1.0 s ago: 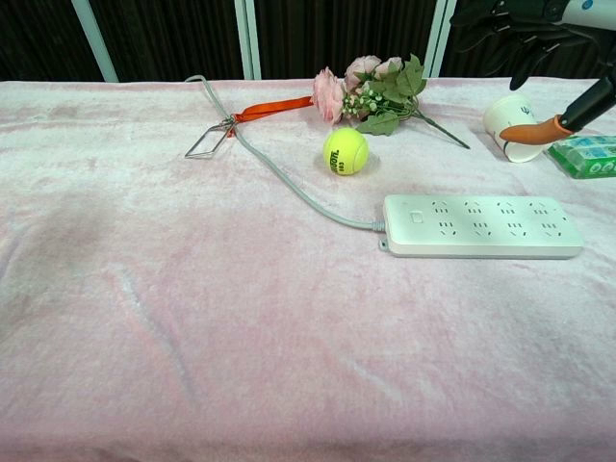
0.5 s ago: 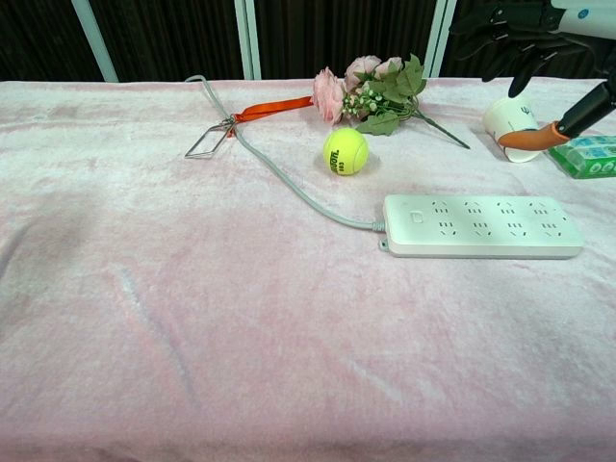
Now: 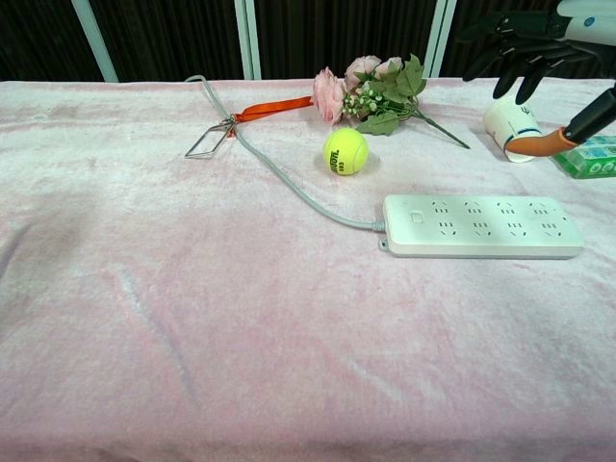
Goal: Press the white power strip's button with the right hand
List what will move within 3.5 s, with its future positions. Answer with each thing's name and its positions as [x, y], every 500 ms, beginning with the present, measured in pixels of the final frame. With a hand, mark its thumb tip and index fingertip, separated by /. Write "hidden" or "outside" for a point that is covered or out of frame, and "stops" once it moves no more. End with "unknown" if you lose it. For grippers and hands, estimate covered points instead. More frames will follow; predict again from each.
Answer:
five-fingered robot hand: [506, 146]/[457, 38] [541, 126]/[475, 96] [485, 205]/[429, 185] [445, 217]/[399, 201] [450, 223]/[408, 217] [456, 224]/[414, 217] [460, 225]/[418, 218] [456, 207]/[416, 189]

